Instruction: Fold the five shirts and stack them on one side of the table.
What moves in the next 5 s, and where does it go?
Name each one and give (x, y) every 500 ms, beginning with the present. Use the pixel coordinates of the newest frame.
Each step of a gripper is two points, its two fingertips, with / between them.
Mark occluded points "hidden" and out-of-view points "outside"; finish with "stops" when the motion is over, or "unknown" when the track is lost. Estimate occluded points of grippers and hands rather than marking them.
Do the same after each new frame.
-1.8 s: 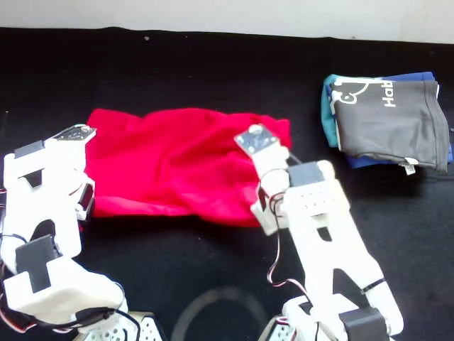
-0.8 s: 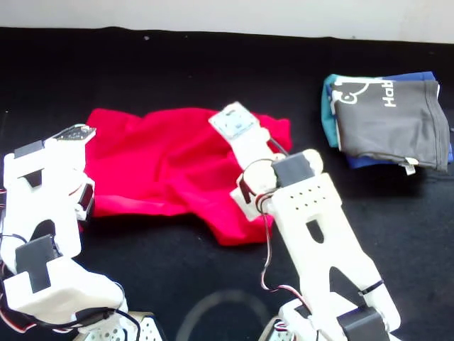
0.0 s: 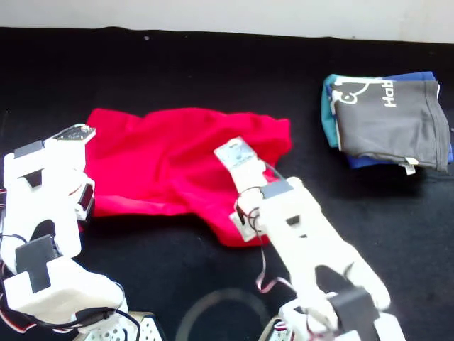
red T-shirt: (189, 170) (189, 170) (189, 169) (188, 171) (187, 173) (187, 174) (187, 170) (184, 147) (192, 133) (196, 155) (196, 214)
left gripper: (77, 217)/(81, 218) (77, 217)/(81, 218) (89, 218)/(93, 220) (101, 229)/(106, 230) (113, 239)/(118, 240) (118, 243)/(123, 243) (102, 234)/(107, 235) (76, 186)/(81, 188) (61, 156)/(67, 157) (49, 154)/(55, 155) (38, 171)/(44, 172)
right gripper: (248, 224)/(265, 215) (254, 229)/(260, 226) (274, 206)/(279, 204) (280, 208)/(286, 206) (286, 211)/(292, 208) (287, 212)/(293, 210) (287, 202)/(293, 199) (290, 140)/(296, 138) (299, 93)/(308, 90) (324, 82)/(333, 79) (370, 106)/(375, 106)

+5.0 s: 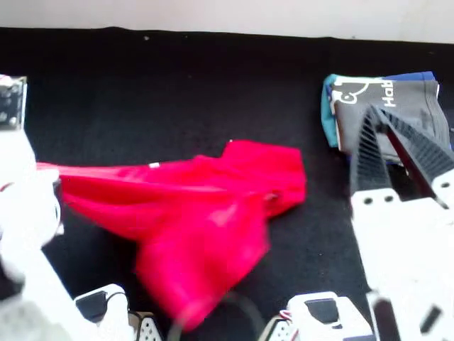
red T-shirt: (196, 214) (187, 218) (189, 220) (186, 221) (188, 216) (206, 201) (212, 195) stops
left gripper: (38, 171)/(44, 172) (57, 183)/(62, 183) (72, 198)/(77, 198) (72, 201)/(78, 202) (75, 203)/(80, 203) (86, 198)/(91, 199) (94, 195)/(99, 197) stops
right gripper: (370, 106)/(375, 106) (336, 112)/(345, 112) (248, 195)/(267, 187) (247, 209)/(259, 203) (255, 205)/(261, 202) (283, 155)/(289, 153) (292, 139)/(298, 136) (262, 128)/(280, 121) (237, 216)/(254, 205) (220, 260)/(236, 249) (218, 274)/(223, 270)

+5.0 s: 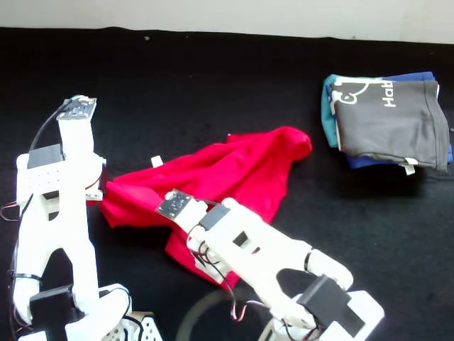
red T-shirt: (212, 195) (212, 194) (212, 190) (212, 190) (212, 190) (211, 186) (214, 176) (224, 176) (238, 186) (252, 195) (257, 205)
left gripper: (94, 195)/(99, 197) (93, 195)/(98, 197) (92, 197)/(97, 198) (98, 195)/(103, 197) (104, 194)/(109, 195) (105, 204)/(110, 206) (113, 205)/(118, 207) (108, 195)/(114, 197) (91, 181)/(100, 184) (75, 168)/(85, 171) (61, 169)/(73, 174)
right gripper: (218, 274)/(223, 270) (228, 259)/(233, 254) (260, 228)/(266, 224) (260, 240)/(266, 236) (259, 251)/(266, 247) (279, 212)/(285, 209) (310, 168)/(317, 165) (340, 144)/(351, 139) (364, 137)/(381, 129) (388, 129)/(411, 118) (404, 147)/(433, 133)

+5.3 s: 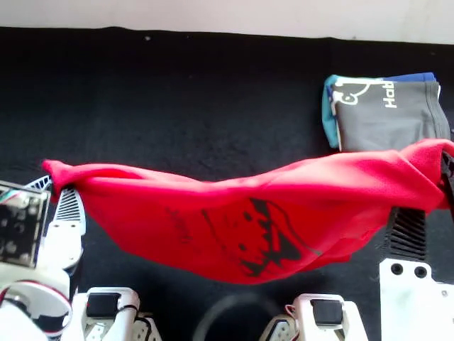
red T-shirt: (257, 210) (221, 193) (216, 162) (216, 160) (216, 169) (216, 179) (216, 185) (216, 191) (216, 193) stops
left gripper: (55, 176)/(67, 182) (59, 163)/(69, 164) (90, 97)/(96, 99) (107, 91)/(112, 93) (115, 110)/(120, 112) (117, 139)/(122, 141) (113, 172)/(118, 174) (114, 198)/(119, 199) (117, 211)/(122, 212) (118, 216)/(123, 217) (116, 220)/(129, 223)
right gripper: (410, 168)/(443, 152) (343, 99)/(358, 87) (316, 74)/(327, 70) (308, 79)/(317, 76) (300, 102)/(307, 99) (296, 131)/(303, 128) (299, 172)/(306, 169) (303, 212)/(310, 209) (307, 225)/(314, 222) (308, 232)/(315, 229) (306, 242)/(318, 239)

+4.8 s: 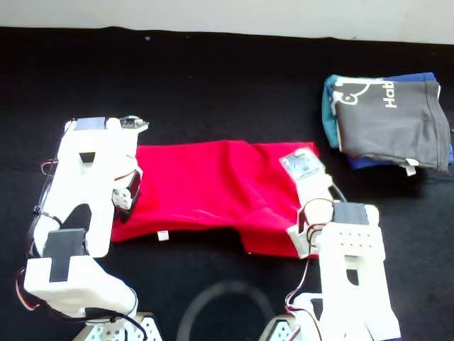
red T-shirt: (218, 194) (219, 195) (220, 195) (220, 192) (219, 185) (218, 178) stops
left gripper: (119, 220)/(124, 222) (107, 206)/(125, 210) (103, 177)/(121, 181) (115, 163)/(128, 166) (112, 152)/(121, 154) (110, 148)/(115, 149) (108, 171)/(114, 173) (106, 195)/(114, 197) (108, 206)/(115, 207) (112, 209)/(119, 210) (113, 210)/(119, 210)
right gripper: (307, 237)/(314, 234) (308, 224)/(326, 218) (301, 181)/(322, 175) (285, 160)/(302, 156) (288, 144)/(300, 141) (291, 129)/(299, 127) (293, 121)/(303, 118) (295, 113)/(308, 109) (284, 140)/(297, 136) (264, 191)/(274, 187) (259, 210)/(267, 207)

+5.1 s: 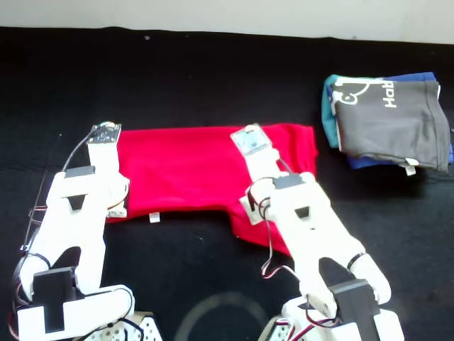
right gripper: (259, 212)/(266, 210) (265, 220)/(272, 217) (275, 214)/(280, 211) (272, 242)/(278, 237) (282, 243)/(288, 239) (295, 197)/(301, 194) (307, 178)/(313, 176) (317, 177)/(323, 175) (307, 191)/(314, 188) (285, 218)/(292, 213) (262, 244)/(271, 238)

